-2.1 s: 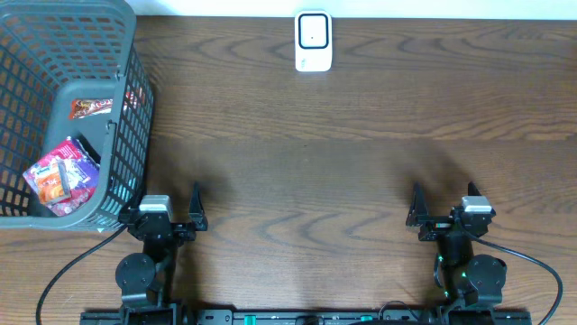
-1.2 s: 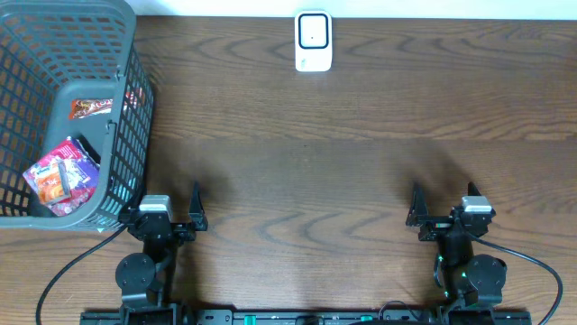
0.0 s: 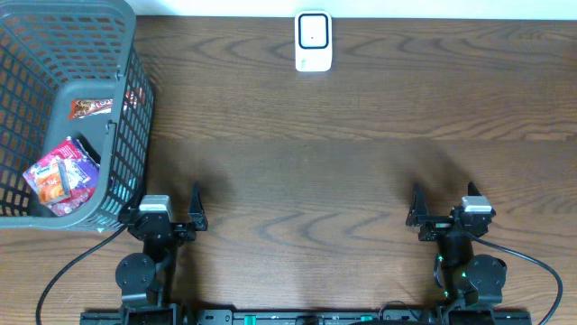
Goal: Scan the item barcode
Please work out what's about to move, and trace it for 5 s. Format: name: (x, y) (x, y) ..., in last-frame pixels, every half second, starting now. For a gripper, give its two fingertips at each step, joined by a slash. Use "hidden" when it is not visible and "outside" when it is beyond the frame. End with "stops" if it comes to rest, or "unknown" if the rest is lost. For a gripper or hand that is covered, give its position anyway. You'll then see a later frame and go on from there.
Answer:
robot's left gripper: (148, 184)/(196, 184) (172, 174)/(217, 186) (162, 171)/(216, 205) (105, 76)/(177, 111) outside outside outside/(32, 8) (10, 110)/(64, 88) (38, 146)/(83, 122) (26, 171)/(65, 146) (36, 189)/(73, 165)

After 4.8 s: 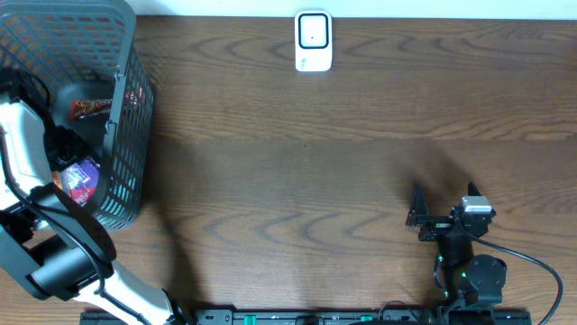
small orange packet: (52, 183) (52, 183) (59, 184) (35, 104) (26, 46) hidden (56, 138) (56, 138) (55, 138) (52, 139) hidden
pink and purple pouch: (64, 176) (64, 176) (68, 175) (53, 106) (52, 55) (53, 86) (67, 136) (77, 149) (83, 153) (95, 160) (95, 160)
robot's left gripper: (40, 188)/(78, 164) (29, 192)/(64, 167) (57, 188)/(60, 186) (36, 138)/(40, 135) outside (1, 67)/(6, 62) (45, 138)/(50, 134) (48, 138)/(54, 134) (47, 140)/(57, 132) (40, 125)/(46, 121) outside

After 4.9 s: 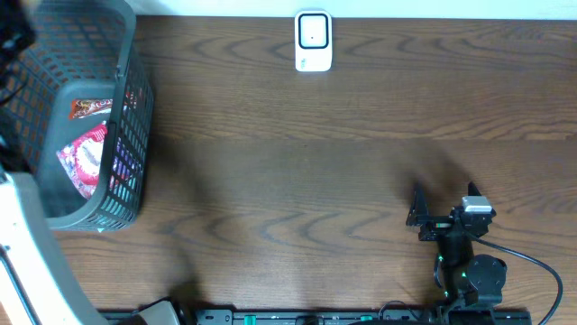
small orange packet: hidden (259, 49) (289, 84) (319, 119) (331, 133) stops
pink and purple pouch: (95, 160) (95, 160) (95, 160) (95, 160) (95, 160) (95, 160) (95, 160) (97, 160) (116, 124) (145, 65) (205, 29)
robot's left gripper: outside (261, 54)/(267, 53) (312, 119)/(326, 118) (287, 78)/(323, 75) (15, 32)/(55, 3) (42, 108)/(74, 73) (80, 142)/(113, 114) (88, 164)/(125, 143) (104, 161)/(107, 160) outside/(3, 21) (209, 1)/(213, 0)

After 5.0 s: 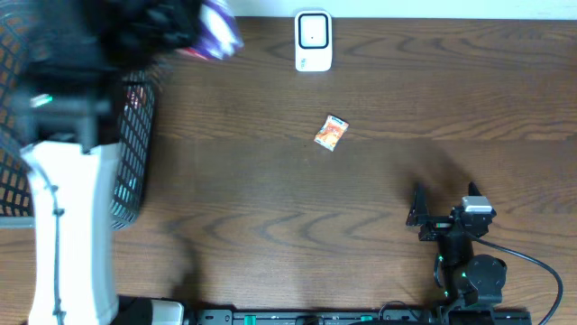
small orange packet: (331, 133) (331, 133) (336, 132) (346, 132) (352, 132) stops
pink and purple pouch: (205, 29) (288, 106) (297, 131) (310, 138) (316, 136) stops
teal packet: (116, 197) (116, 197) (116, 197) (116, 197) (116, 197) (116, 197) (116, 197) (116, 197) (116, 197) (106, 187) (108, 179)
robot's left gripper: (209, 1)/(213, 0) (298, 89)/(302, 89) (300, 128)/(305, 129) (322, 128)/(351, 132) outside (5, 104)/(46, 62) (64, 174)/(95, 135) (108, 209)/(126, 171) (119, 204)/(128, 166) (90, 183)/(104, 151) (96, 174)/(112, 150)

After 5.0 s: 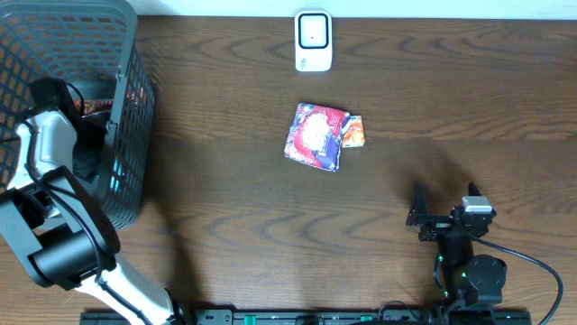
small orange packet: (352, 132) (352, 132) (352, 132) (352, 132) (353, 131) (365, 129) (372, 128) stops
pink and purple pouch: (316, 136) (316, 136) (316, 136) (316, 136) (316, 136) (330, 137) (337, 137) stops
teal packet: (108, 179) (149, 128) (191, 77) (231, 52) (265, 127) (277, 137) stops
red-brown candy bar: (106, 105) (106, 105) (106, 105) (106, 105) (106, 105) (106, 105) (106, 105) (106, 105) (106, 106) (104, 110) (101, 117)
robot's left gripper: (96, 174)/(112, 150) (94, 153)/(97, 150) (39, 18)/(43, 14) (241, 66)/(246, 65) (258, 129)/(265, 128) (278, 119)/(312, 114) (47, 4)/outside (32, 86)/(48, 41) (84, 103)/(96, 65) (98, 104)/(103, 90) (90, 112)/(91, 111)

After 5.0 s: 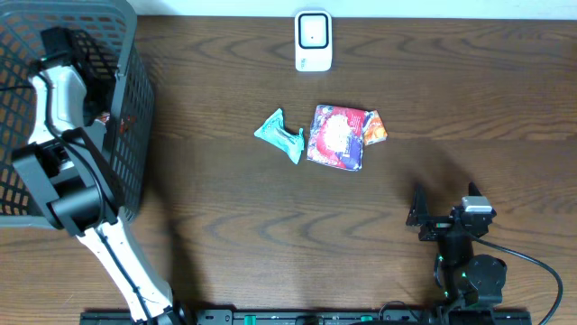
red-brown candy bar: (101, 117) (99, 129) (99, 132) (99, 132) (74, 96) (195, 63) (272, 90) (298, 119) stops
robot's left gripper: (90, 112)/(91, 111) (68, 114)/(76, 100) (85, 147)/(105, 113) (96, 135)/(97, 134) (46, 79)/(47, 77) (166, 14)/(168, 13) (279, 95)/(281, 96) (281, 116)/(312, 114) (164, 43)/(201, 27) (22, 109)/(41, 67) (184, 82)/(220, 76)

